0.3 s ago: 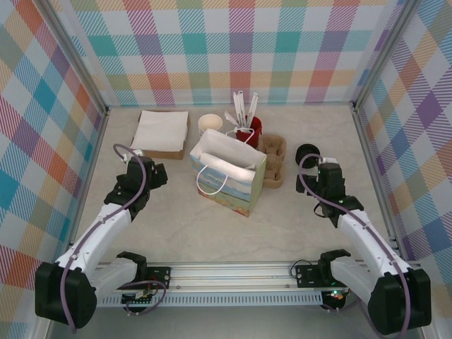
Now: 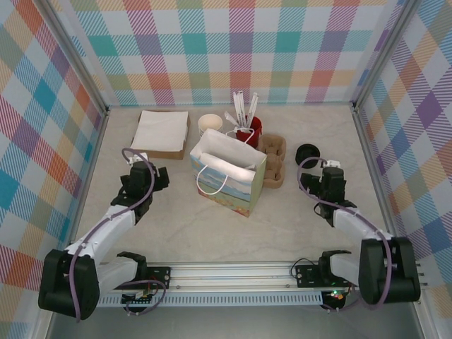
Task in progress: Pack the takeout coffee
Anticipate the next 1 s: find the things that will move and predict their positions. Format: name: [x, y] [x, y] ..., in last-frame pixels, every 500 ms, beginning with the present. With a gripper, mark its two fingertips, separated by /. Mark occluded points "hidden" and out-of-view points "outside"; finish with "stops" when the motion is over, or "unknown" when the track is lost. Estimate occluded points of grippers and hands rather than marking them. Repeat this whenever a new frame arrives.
robot's right gripper: [307, 176]/[332, 180] [297, 167]/[320, 167] [297, 164]/[320, 164]

